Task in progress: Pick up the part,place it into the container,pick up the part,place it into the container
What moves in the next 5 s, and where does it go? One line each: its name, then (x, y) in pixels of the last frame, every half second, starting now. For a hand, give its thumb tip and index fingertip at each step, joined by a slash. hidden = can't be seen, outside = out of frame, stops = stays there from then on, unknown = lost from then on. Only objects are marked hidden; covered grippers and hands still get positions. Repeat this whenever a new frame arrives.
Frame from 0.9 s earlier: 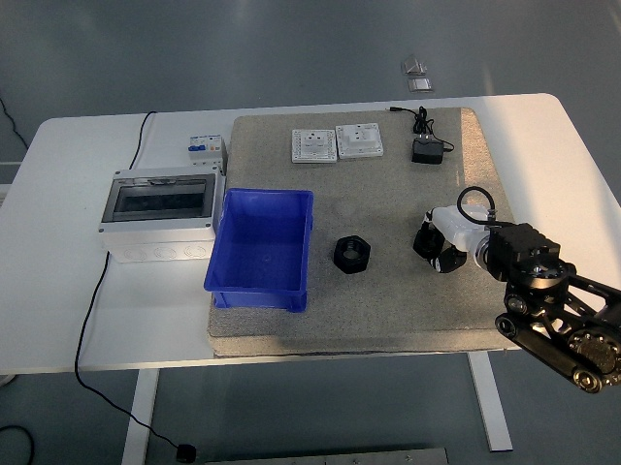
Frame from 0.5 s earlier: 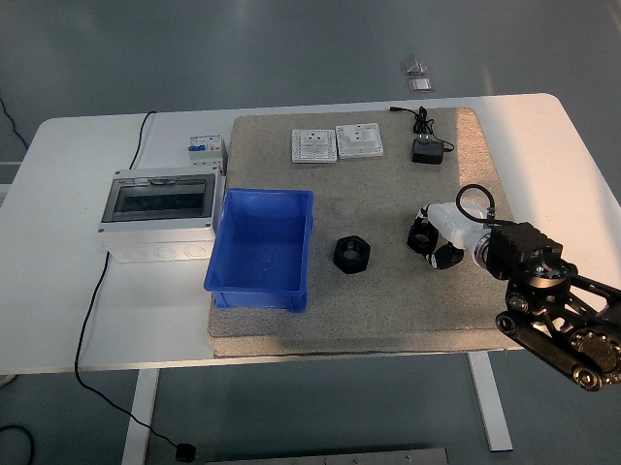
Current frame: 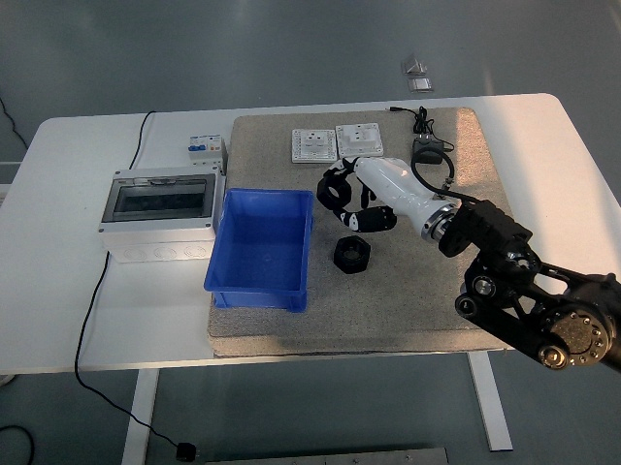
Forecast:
small black hex nut: (334, 192) (296, 228) (277, 250) (279, 250) (269, 266) (262, 278) stops
large black hex nut: (351, 254) (351, 254) (351, 254) (351, 254) (351, 254) (351, 254) (351, 254) (351, 254) (351, 254) (340, 233) (294, 227)
white and black five-fingered robot hand: (336, 210)/(326, 178) (301, 245)/(287, 215) (284, 266)/(266, 237) (286, 264)/(270, 231) (285, 264)/(267, 219) (307, 248)/(296, 194) (339, 247)/(337, 188) (342, 285)/(339, 218) (352, 280)/(343, 229) (348, 252)/(336, 214) (304, 246)/(287, 206)

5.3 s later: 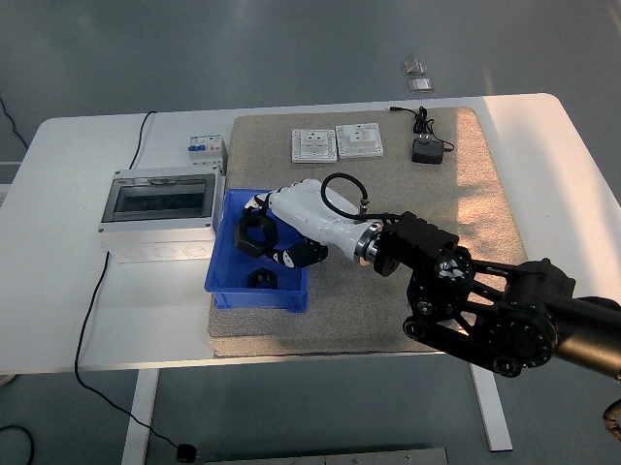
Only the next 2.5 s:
large black hex nut: (255, 234) (266, 240) (279, 247) (292, 245) stops
white and black five-fingered robot hand: (268, 253)/(245, 212) (274, 258)/(254, 210) (289, 243)/(284, 176) (340, 209)/(348, 146) (433, 192)/(450, 155) (466, 180)/(486, 142)

